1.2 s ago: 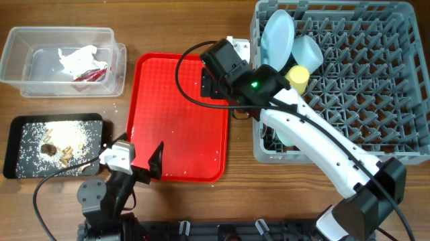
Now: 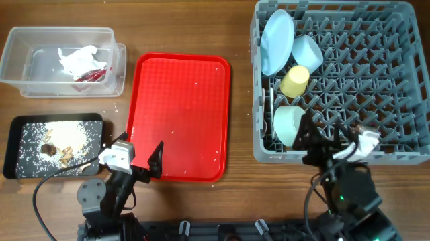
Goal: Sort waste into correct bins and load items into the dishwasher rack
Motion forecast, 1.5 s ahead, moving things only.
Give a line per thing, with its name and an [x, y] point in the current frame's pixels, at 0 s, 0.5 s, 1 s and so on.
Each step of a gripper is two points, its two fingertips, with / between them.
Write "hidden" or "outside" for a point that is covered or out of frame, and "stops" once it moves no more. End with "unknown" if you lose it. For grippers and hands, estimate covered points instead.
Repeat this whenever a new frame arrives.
robot's right gripper: [304, 114]/[335, 123] [280, 134]/[314, 121] [277, 137]/[312, 121] [277, 137]/[312, 121]

